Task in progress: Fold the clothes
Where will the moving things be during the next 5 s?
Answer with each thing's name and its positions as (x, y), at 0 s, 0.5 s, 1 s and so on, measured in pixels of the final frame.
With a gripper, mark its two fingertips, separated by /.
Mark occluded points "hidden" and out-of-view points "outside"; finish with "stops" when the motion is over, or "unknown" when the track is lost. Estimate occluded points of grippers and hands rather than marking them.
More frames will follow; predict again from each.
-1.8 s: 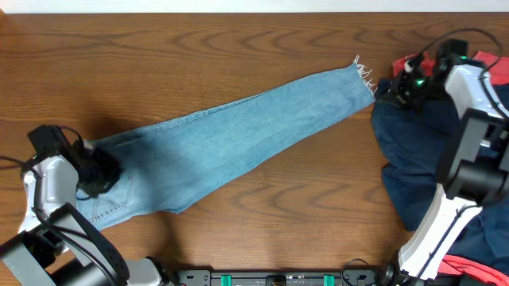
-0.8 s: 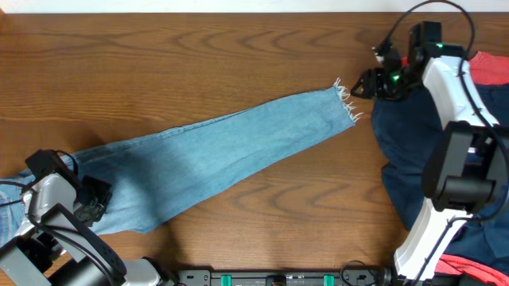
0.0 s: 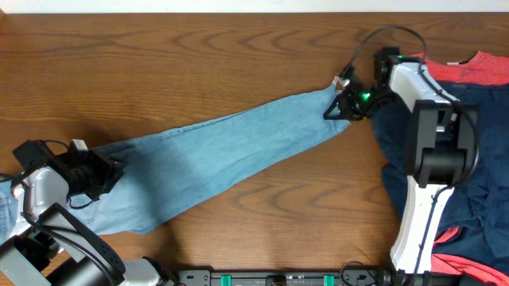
light blue jeans: (175, 167) (199, 156) (241, 139) (254, 136) (240, 146) (239, 148) (235, 148) (230, 148) (225, 149) stops
robot's left gripper: (121, 168)/(125, 159) (116, 158)/(120, 150) (103, 139)/(110, 131) (91, 148)/(100, 138) (85, 145)/(94, 135) (86, 146)/(95, 135) (86, 145)/(94, 135) (74, 137)/(84, 126) (75, 138)/(85, 127) (75, 139)/(86, 126) (83, 140)/(88, 134)
robot's right gripper: (325, 118)/(328, 118) (357, 99)/(357, 99) (417, 41)/(417, 41) (301, 57)/(301, 57) (273, 100)/(273, 100) (268, 106)/(268, 106) (245, 82)/(245, 82) (195, 108)/(195, 108) (161, 145)/(166, 143) (171, 159)/(186, 149) (195, 131)/(199, 129)

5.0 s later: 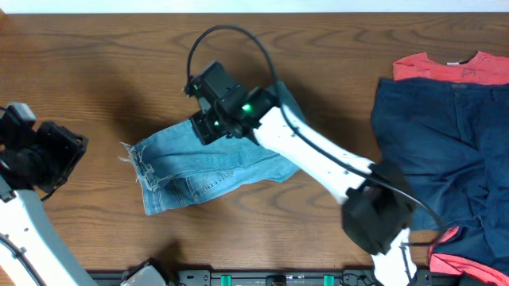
light blue jeans: (227, 151) (227, 151) (227, 151) (227, 151) (228, 151) (231, 152) (231, 152) (231, 152) (233, 151) (239, 150) (243, 149)
robot's left gripper: (83, 140)/(88, 134) (110, 134)/(116, 130) (149, 145)/(154, 142) (140, 160)/(142, 158) (141, 162)/(143, 160) (132, 151)/(140, 144) (119, 168)/(149, 144) (129, 186)/(159, 164) (144, 188)/(164, 175) (171, 174)/(172, 173) (172, 173)/(175, 169)
robot's right gripper: (195, 131)/(199, 129) (196, 190)/(199, 188) (238, 114)/(243, 113) (261, 125)/(265, 124) (279, 152)/(282, 152) (276, 129)/(294, 124) (265, 123)/(278, 117) (258, 157)/(270, 155) (260, 156)/(272, 156) (262, 156)/(272, 155) (262, 151)/(274, 150)

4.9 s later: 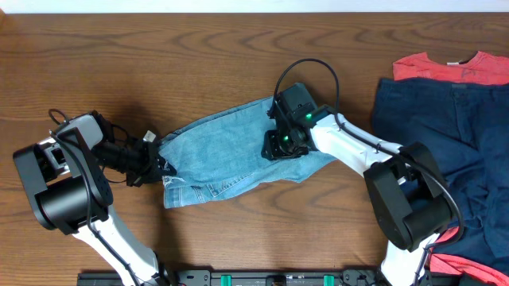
light blue jeans: (242, 149) (247, 148) (251, 147) (242, 147) (224, 147) (222, 147) (219, 147) (217, 143) (218, 136) (219, 129) (219, 125)
robot's left gripper: (173, 172)/(174, 171) (166, 170)/(182, 151) (191, 170)/(194, 167) (180, 175)/(181, 174) (151, 153)/(153, 152) (151, 154)/(152, 153) (151, 152)/(152, 151) (152, 149)/(153, 148) (158, 141)/(159, 140) (162, 129)/(163, 128) (163, 119)/(164, 118)
robot's right gripper: (263, 154)/(274, 153) (260, 146)/(272, 145) (260, 145)/(273, 145) (264, 148)/(274, 148) (252, 145)/(260, 144) (215, 159)/(215, 159) (209, 150)/(212, 149) (209, 115)/(210, 115) (207, 133)/(209, 133) (232, 143)/(233, 143) (221, 165)/(221, 165)

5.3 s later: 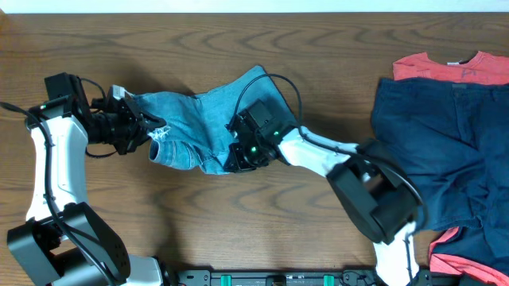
light blue jeans: (219, 126) (218, 130) (209, 150) (202, 145) (200, 143) (201, 139) (214, 140) (222, 143) (225, 145) (228, 146) (230, 145)
robot's left gripper: (163, 123)/(164, 122) (161, 132)/(162, 131) (153, 146)/(154, 145) (149, 135)/(150, 134) (146, 138)/(148, 138) (148, 126)/(150, 126) (185, 114)/(186, 114) (212, 116)/(220, 113) (208, 126)/(229, 121) (205, 114)/(239, 103) (199, 117)/(209, 114)
robot's right gripper: (224, 166)/(224, 166) (223, 140)/(223, 140) (215, 175)/(215, 175) (231, 130)/(234, 129) (257, 140)/(257, 140) (252, 155)/(252, 155) (253, 158)/(253, 158) (253, 159)/(253, 159) (264, 161)/(269, 162) (277, 117)/(293, 114) (266, 117)/(273, 115)

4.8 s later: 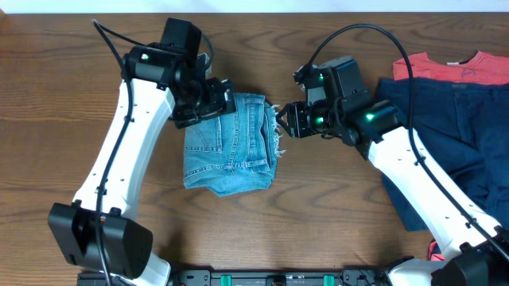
light blue jeans: (230, 145) (230, 145) (234, 146) (237, 148) (244, 151) (244, 153) (244, 155) (244, 155) (245, 157) stops
robot's left gripper: (207, 116)/(238, 107) (172, 126)/(199, 120) (195, 160)/(217, 154) (196, 183)/(199, 182) (193, 122)/(196, 121) (219, 114)/(222, 113) (220, 127)/(225, 124) (228, 120)/(235, 119) (239, 138)/(248, 136) (207, 143)/(225, 134) (220, 191)/(221, 190)
robot's right gripper: (277, 117)/(291, 114) (250, 146)/(251, 146) (267, 160)/(268, 160) (270, 163)/(271, 163) (264, 105)/(268, 104) (262, 111)/(265, 111) (263, 123)/(267, 123) (268, 161)/(272, 161) (273, 189)/(275, 189) (275, 168)/(280, 166) (271, 143)/(280, 139)

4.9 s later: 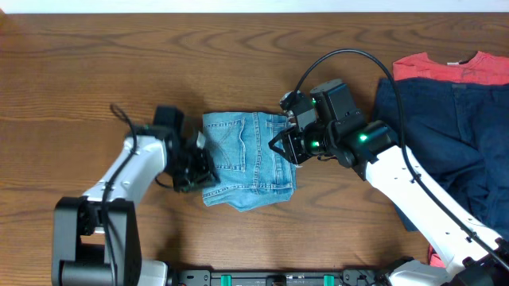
light blue jeans: (248, 160) (249, 147) (250, 137) (250, 137) (250, 136) (250, 133) (217, 126) (175, 117) (134, 109) (131, 112) (131, 113)
robot's left gripper: (220, 184)/(222, 183) (197, 146)/(199, 144) (200, 170)/(218, 147) (214, 181)/(228, 156) (235, 172)/(250, 150) (234, 156)/(237, 152) (228, 148)/(229, 147) (142, 99)/(142, 99) (115, 132)/(116, 125) (133, 164)/(136, 135) (110, 134)/(142, 119)
robot's right gripper: (270, 144)/(279, 140) (272, 141)/(281, 137) (273, 116)/(283, 114) (276, 132)/(284, 132) (276, 133)/(284, 133) (277, 135)/(283, 135) (280, 121)/(287, 121) (287, 114)/(293, 113) (289, 118)/(295, 117) (290, 122)/(298, 121) (294, 119)/(305, 118)

